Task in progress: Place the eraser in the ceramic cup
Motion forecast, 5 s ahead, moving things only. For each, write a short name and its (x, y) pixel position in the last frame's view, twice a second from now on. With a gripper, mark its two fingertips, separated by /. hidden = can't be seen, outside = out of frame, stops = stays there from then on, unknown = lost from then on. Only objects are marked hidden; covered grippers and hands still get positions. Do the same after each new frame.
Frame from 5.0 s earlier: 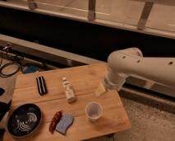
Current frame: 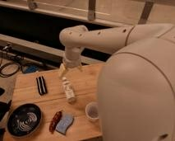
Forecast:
robot's right gripper: (61, 78)/(80, 71) (57, 76)/(75, 68) (51, 64)/(68, 58) (42, 64)/(60, 58) (33, 64)/(51, 59) (26, 66)/(45, 61) (25, 67)/(44, 62) (30, 71)/(48, 68) (34, 73)/(51, 71) (27, 75)/(46, 73) (23, 77)/(42, 74)

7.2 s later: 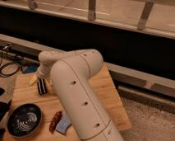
black and white striped eraser: (42, 86) (42, 86) (41, 86) (39, 85) (37, 85) (35, 85) (33, 84) (32, 82) (31, 81) (30, 79) (29, 78)
robot's right gripper: (30, 86)/(47, 83) (32, 87)/(48, 85) (33, 88)/(47, 86) (37, 89)/(42, 88) (39, 90)/(40, 90) (39, 89)/(40, 89) (34, 84)/(35, 84) (32, 86)/(33, 85) (31, 84)/(34, 83) (29, 82)/(35, 81) (30, 79)/(32, 78)

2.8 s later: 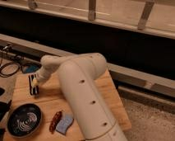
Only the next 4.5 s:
black and white striped eraser: (34, 85) (33, 83) (31, 82) (30, 80) (29, 78) (28, 77) (27, 75) (26, 73) (25, 72) (24, 71)
robot's right gripper: (36, 86)/(37, 86) (32, 84)/(33, 84) (33, 85)/(34, 85) (28, 83)/(35, 82) (29, 79)/(32, 79) (29, 78)/(31, 78) (27, 78)/(30, 77) (25, 77)/(28, 76) (26, 75)/(29, 74) (29, 74)/(32, 73)

